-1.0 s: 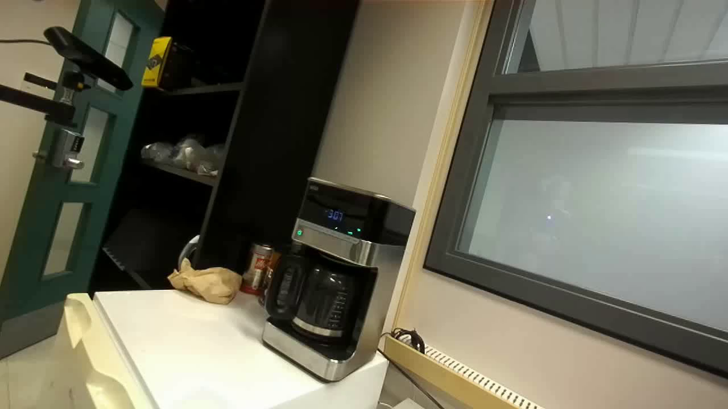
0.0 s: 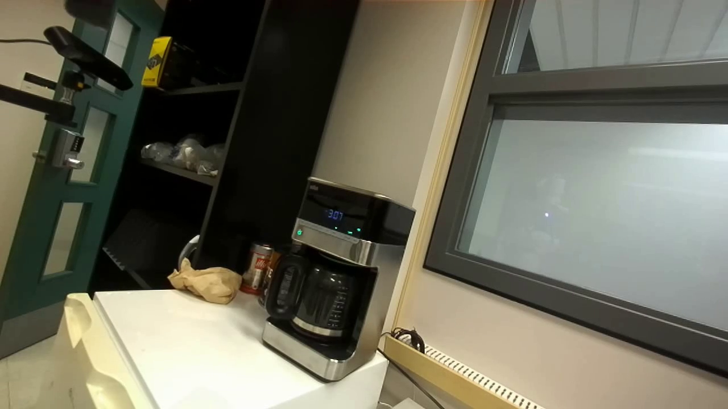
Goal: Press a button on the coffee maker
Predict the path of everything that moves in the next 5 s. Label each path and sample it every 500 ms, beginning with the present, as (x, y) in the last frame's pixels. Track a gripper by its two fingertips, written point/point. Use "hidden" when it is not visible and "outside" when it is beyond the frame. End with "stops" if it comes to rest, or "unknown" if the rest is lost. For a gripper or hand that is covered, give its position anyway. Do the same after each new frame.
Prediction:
robot gripper: outside (221, 97)/(274, 71) (306, 155)/(339, 145) (326, 178)/(335, 179) (334, 206)/(340, 205) (340, 225)/(344, 223) (334, 235)/(339, 234) (331, 241)/(336, 240) (328, 238)/(332, 237) (321, 220)/(326, 218) (314, 202)/(320, 199)

